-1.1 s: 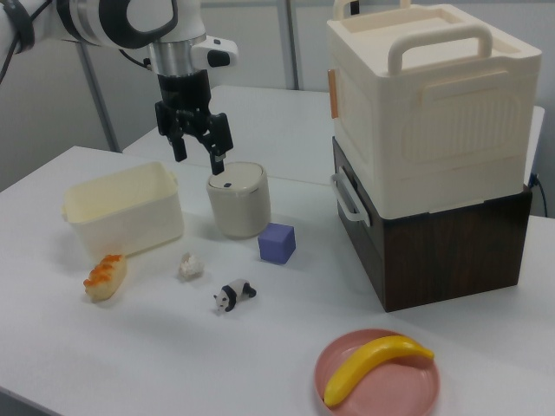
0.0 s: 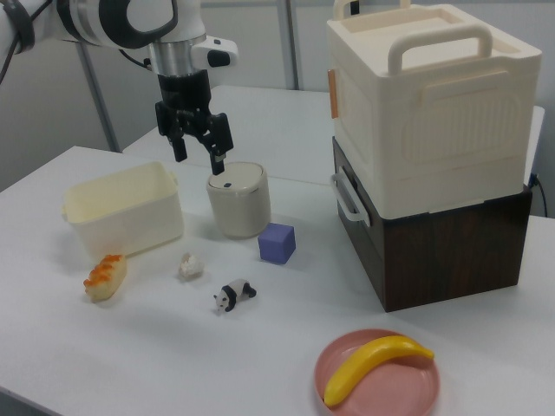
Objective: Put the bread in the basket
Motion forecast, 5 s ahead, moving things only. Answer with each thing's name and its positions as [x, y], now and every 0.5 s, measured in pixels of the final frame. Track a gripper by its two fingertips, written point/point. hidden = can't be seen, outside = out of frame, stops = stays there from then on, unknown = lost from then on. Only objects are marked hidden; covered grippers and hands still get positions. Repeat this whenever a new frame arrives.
bread roll with orange topping: [106, 277] [106, 277] [106, 277] [106, 277] [106, 277] [106, 277] [106, 277] [106, 272] [112, 220] [117, 169] hidden
gripper: [220, 174]/[185, 162] [220, 174]/[185, 162] [215, 176]/[180, 165] [185, 200]/[147, 193] [146, 230]/[105, 226] [125, 250]/[87, 249] [114, 275]/[78, 275] [114, 286]/[89, 286] [110, 268]/[88, 268] [125, 176]/[102, 175] [131, 165]/[104, 155]

